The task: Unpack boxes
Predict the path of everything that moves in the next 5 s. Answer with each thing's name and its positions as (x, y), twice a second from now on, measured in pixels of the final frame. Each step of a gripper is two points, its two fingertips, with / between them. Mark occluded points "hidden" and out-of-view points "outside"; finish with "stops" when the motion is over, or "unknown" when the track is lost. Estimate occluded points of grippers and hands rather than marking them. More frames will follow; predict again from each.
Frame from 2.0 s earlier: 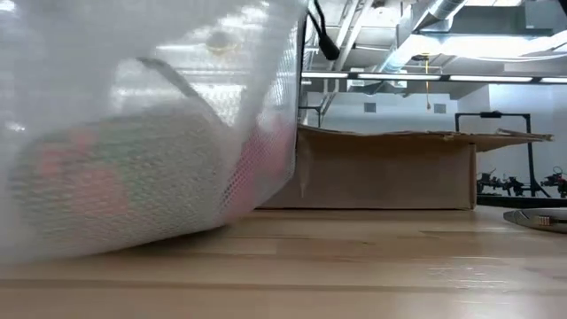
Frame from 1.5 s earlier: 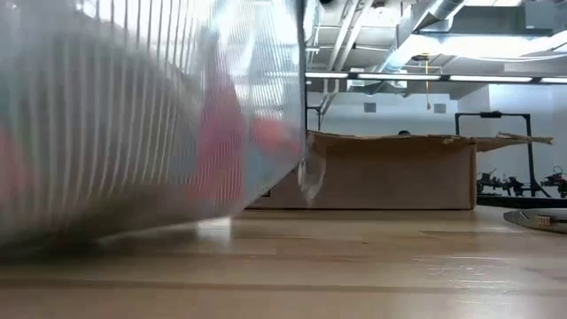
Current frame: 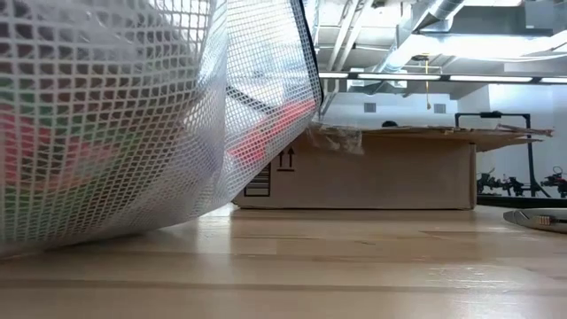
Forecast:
translucent mesh zipper pouch: (133, 106) (133, 106) (127, 103) (114, 94) (162, 116) (156, 121) (162, 126) (167, 131) stops
open cardboard box: (353, 167) (353, 167) (352, 164) (349, 153) (343, 144) (340, 146) (339, 146) (338, 146) (336, 147) stops
amber bottle with white cap and green label: (58, 128) (55, 128) (50, 130) (50, 145) (105, 178) (85, 181) (87, 185) (90, 187) stops
small red item: (270, 131) (270, 131) (264, 119) (232, 77) (208, 67) (195, 80) (195, 80) (197, 81) (200, 83) (199, 85) (196, 88)
right gripper: outside outside outside outside outside outside outside (195, 25)/(223, 34) (193, 42)/(222, 46) (202, 35)/(229, 39) (204, 24)/(232, 32)

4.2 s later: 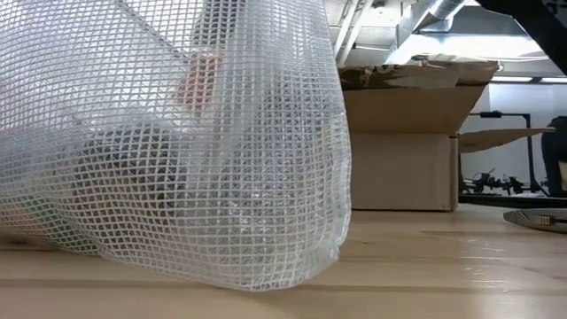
open cardboard box: (335, 147) (335, 147) (330, 146) (325, 146) (322, 145) (322, 145) (322, 144) (322, 141) (322, 140) (326, 146) (327, 142)
amber bottle with white cap and green label: (92, 188) (92, 188) (91, 188) (91, 189) (90, 190) (90, 190) (88, 190) (84, 190) (81, 190) stops
small red item: (200, 84) (199, 85) (193, 91) (185, 97) (181, 101) (179, 102) (179, 116) (180, 140) (179, 160) (174, 161) (174, 161)
right gripper: (191, 53)/(221, 55) (209, 24)/(235, 28) (195, 30)/(226, 41) (173, 45)/(211, 64) (167, 48)/(202, 74) (169, 62)/(196, 79) (170, 73)/(194, 83) (170, 74)/(194, 85) (196, 73)/(218, 82) (324, 64)/(331, 58) (340, 61)/(356, 59)

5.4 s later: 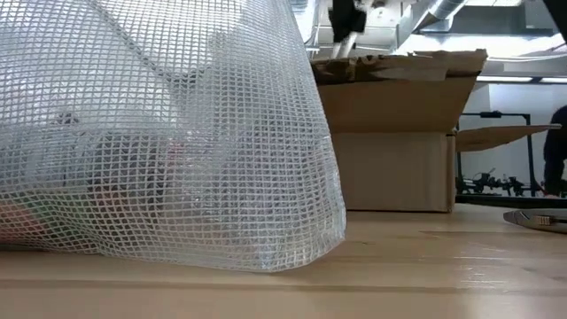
translucent mesh zipper pouch: (159, 130) (161, 130) (159, 131) (157, 131) (173, 120) (213, 87) (279, 97) (279, 96) (284, 98) (291, 101) (292, 102)
amber bottle with white cap and green label: (80, 190) (80, 190) (78, 190) (76, 189) (99, 179) (186, 145) (258, 184) (254, 180) (262, 177) (270, 179) (273, 180)
small red item: (174, 161) (175, 161) (170, 167) (166, 167) (188, 153) (237, 120) hidden hidden hidden hidden hidden
orange and white packet: hidden hidden hidden hidden hidden (116, 111) (159, 184) (158, 182) (159, 182) (158, 182) (154, 182)
right gripper: (335, 43)/(347, 37) outside (270, 21)/(299, 43) (248, 17)/(271, 28) outside outside outside outside outside outside outside

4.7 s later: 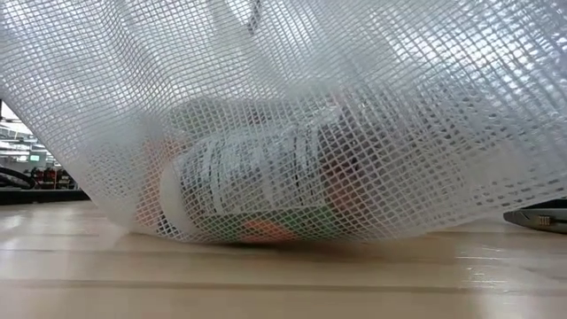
translucent mesh zipper pouch: (292, 102) (292, 102) (295, 103) (302, 111) (315, 119) (320, 122) (315, 122) stops
amber bottle with white cap and green label: (270, 181) (275, 179) (290, 171) (295, 180) (300, 188) (306, 191) (304, 192) stops

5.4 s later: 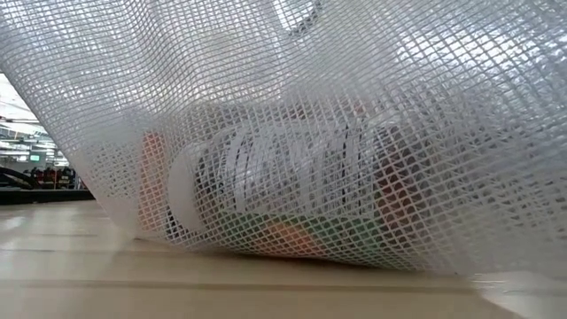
translucent mesh zipper pouch: (312, 121) (312, 119) (312, 116) (312, 117) (312, 117) (310, 118) (308, 117) (305, 115) (289, 107) (278, 104) (276, 106)
amber bottle with white cap and green label: (301, 191) (302, 190) (303, 189) (303, 189) (303, 190) (303, 191) (304, 191) (307, 189) (271, 185) (247, 185) (246, 189)
orange and white packet: (158, 184) (158, 184) (159, 183) (159, 184) (158, 184) (157, 184) (157, 184) (156, 184) (141, 184) (131, 183) (131, 183)

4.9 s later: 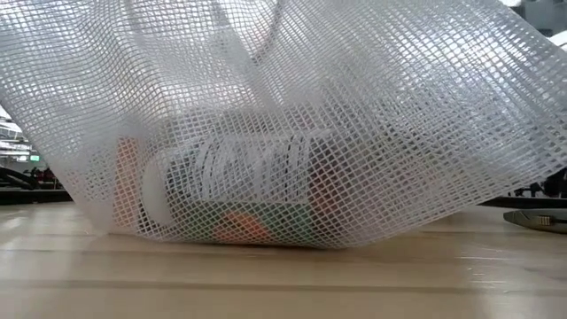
translucent mesh zipper pouch: (276, 106) (275, 106) (275, 106) (268, 101) (270, 100) (270, 101) (270, 100) (278, 108) (287, 118) (296, 127) (297, 131)

